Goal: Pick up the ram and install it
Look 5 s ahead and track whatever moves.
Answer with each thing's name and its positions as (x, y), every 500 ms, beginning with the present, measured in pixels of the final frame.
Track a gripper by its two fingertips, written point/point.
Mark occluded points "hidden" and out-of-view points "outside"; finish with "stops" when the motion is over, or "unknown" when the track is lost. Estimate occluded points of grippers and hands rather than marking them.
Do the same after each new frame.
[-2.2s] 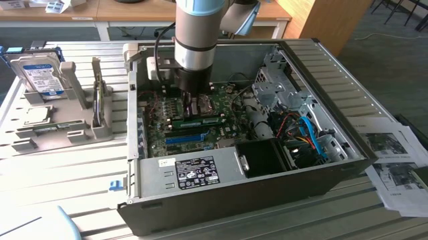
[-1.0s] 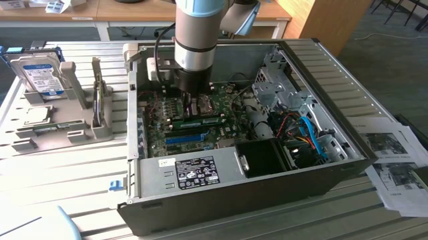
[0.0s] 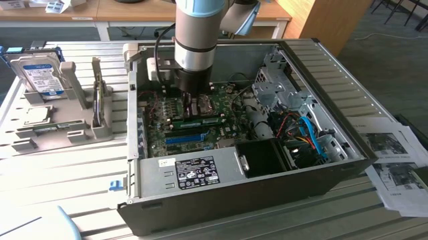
black gripper: (189, 121)/(189, 119) (189, 119)/(189, 117) (189, 116)/(189, 114) (189, 113)/(189, 111) (189, 110)/(189, 108) (189, 107)/(189, 105) (189, 103)/(189, 101) (189, 100)/(189, 98) (189, 98)/(189, 96) (190, 96)/(190, 94) (191, 95)/(190, 93)

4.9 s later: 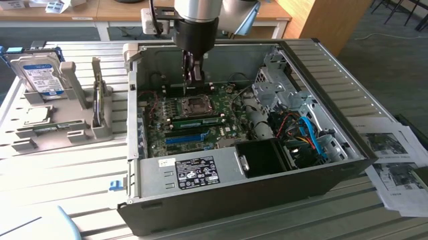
black gripper: (190, 95)/(190, 93) (193, 94)/(193, 92) (196, 94)/(196, 92) (199, 94)/(198, 92) (202, 94)/(201, 92) (204, 94)/(203, 91) (205, 93)/(205, 91) (207, 92)/(206, 90) (209, 92)/(208, 90) (209, 90)/(208, 88) (209, 88)/(208, 86)

